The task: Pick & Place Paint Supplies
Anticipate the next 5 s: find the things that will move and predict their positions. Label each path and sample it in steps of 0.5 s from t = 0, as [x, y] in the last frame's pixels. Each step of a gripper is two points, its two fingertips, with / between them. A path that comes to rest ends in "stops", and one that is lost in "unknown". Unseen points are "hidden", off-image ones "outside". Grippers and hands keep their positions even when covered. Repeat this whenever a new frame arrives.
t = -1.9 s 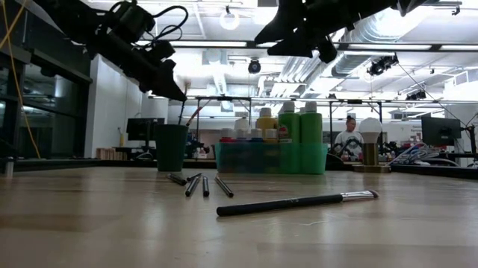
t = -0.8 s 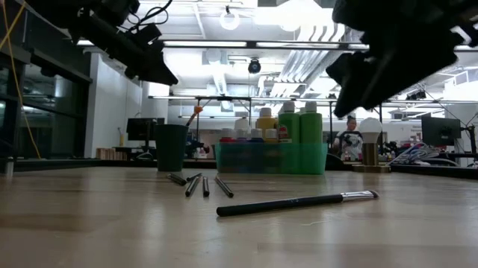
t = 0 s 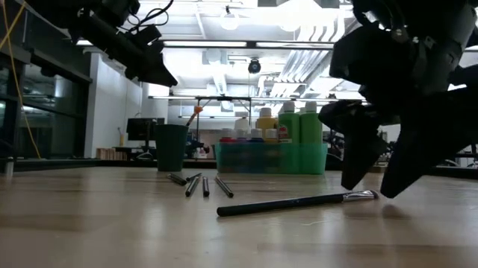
black brush with silver ferrule: [297, 203] [297, 203] [297, 203] [297, 203] [293, 194] [275, 144] [246, 94] [219, 68] [203, 56] [198, 53] [195, 50]
robot's left gripper: [171, 84]/[176, 83] [171, 85]/[176, 83] [171, 85]/[176, 84] [171, 86]/[175, 84] [171, 86]/[175, 85] [172, 85]/[176, 84] [174, 84]/[178, 82] [188, 61]/[186, 54] [205, 39]/[198, 30] [210, 29]/[204, 19] [210, 26]/[203, 15]
robot's right gripper: [385, 194]/[349, 188] [394, 200]/[371, 196] [388, 199]/[371, 195] [381, 196]/[367, 194] [377, 196]/[377, 196] [337, 121]/[337, 121] [284, 68]/[284, 68] [246, 34]/[246, 34] [229, 23]/[229, 23] [222, 13]/[221, 13] [218, 12]/[218, 12]

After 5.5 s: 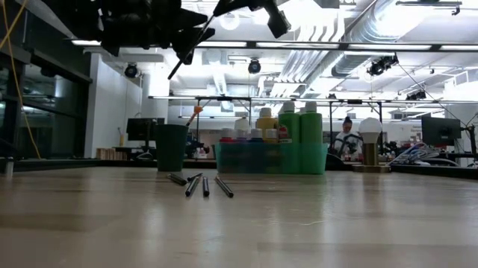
black brush with silver ferrule: [191, 46] [188, 44] [193, 52] [195, 58] [195, 77] [187, 92] [187, 109] [186, 127] [185, 132] stops
robot's left gripper: [214, 31]/[208, 19] [214, 28]/[206, 16] [214, 26]/[211, 22] [213, 27]/[212, 26] [212, 61]/[213, 61] [189, 64]/[190, 64] [182, 90]/[183, 90] [182, 92]/[190, 90] [175, 80]/[186, 77] [172, 74]/[181, 70] [172, 73]/[181, 70]
robot's right gripper: [217, 13]/[217, 13] [214, 14]/[214, 14] [214, 15]/[214, 15] [214, 17]/[213, 14] [244, 29]/[254, 19] [236, 42]/[249, 39] [235, 43]/[251, 43] [232, 62]/[249, 68] [218, 69]/[233, 81] [221, 118]/[236, 123] [305, 130]/[318, 125]

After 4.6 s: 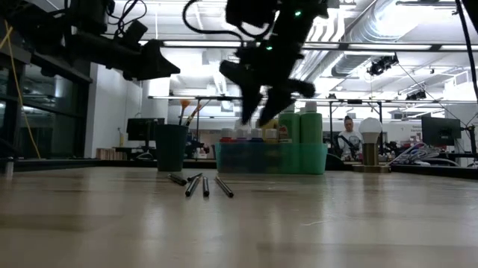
robot's left gripper: [171, 73]/[180, 70] [173, 73]/[181, 69] [174, 74]/[182, 69] [175, 77]/[182, 72] [178, 82]/[184, 75] [174, 84]/[174, 77] [177, 81]/[177, 71] [177, 81]/[176, 72] [174, 84]/[173, 74] [166, 112]/[159, 104] [170, 140]/[153, 135]
robot's right gripper: [240, 123]/[256, 125] [315, 139]/[327, 136] [335, 121]/[336, 131] [352, 124]/[350, 134] [356, 125]/[352, 134] [347, 128]/[355, 133] [348, 128]/[356, 133] [348, 128]/[356, 133] [346, 130]/[351, 136] [350, 129]/[351, 138] [350, 129]/[351, 138]

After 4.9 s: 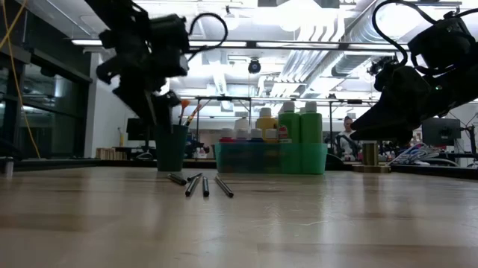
black paintbrush: [176, 179] [176, 179] [176, 179] [176, 179] [184, 179] [187, 170] [167, 129] [169, 84] [166, 90] [164, 109] [171, 125]
thin black paintbrush: [194, 177] [194, 177] [194, 177] [194, 177] [199, 176] [204, 175] [200, 173] stops
dark pencil: [193, 186] [193, 186] [193, 186] [193, 186] [226, 186] [259, 186] stops
dark pencil: [205, 186] [205, 186] [205, 186] [205, 186] [236, 186] [267, 187] stops
dark pencil: [224, 187] [224, 187] [224, 187] [224, 187] [253, 188] [286, 188] [306, 189] [310, 189] stops
robot's left gripper: [169, 132]/[154, 126] [175, 159]/[155, 156] [174, 179]/[156, 181] [162, 188]/[149, 189] [155, 190]/[150, 190] [143, 180]/[142, 180] [133, 123]/[133, 123] [154, 54]/[154, 54] [157, 63]/[157, 63] [157, 84]/[157, 84] [162, 86]/[157, 88]

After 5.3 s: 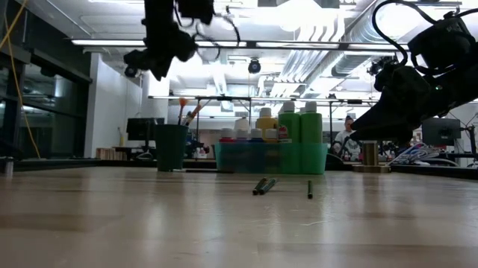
robot's left gripper: [164, 76]/[159, 79] [166, 88]/[165, 88] [188, 129]/[188, 129] [191, 154]/[191, 154] [190, 157]/[190, 157] [199, 153]/[199, 153] [206, 161]/[206, 161] [203, 170]/[203, 170] [197, 175]/[197, 175] [194, 175]/[194, 175] [189, 171]/[189, 171]

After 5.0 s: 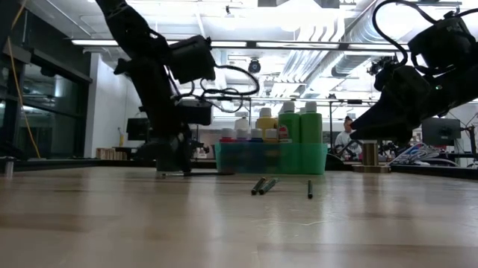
robot's left gripper: [189, 171]/[189, 171] [178, 145]/[176, 148] [168, 155]/[170, 162] [172, 156]/[175, 162] [166, 166]/[167, 175] [154, 173]/[158, 180] [154, 172]/[158, 179] [155, 170]/[161, 177] [160, 171]/[166, 177] [162, 172]/[167, 177] [169, 173]/[174, 177]

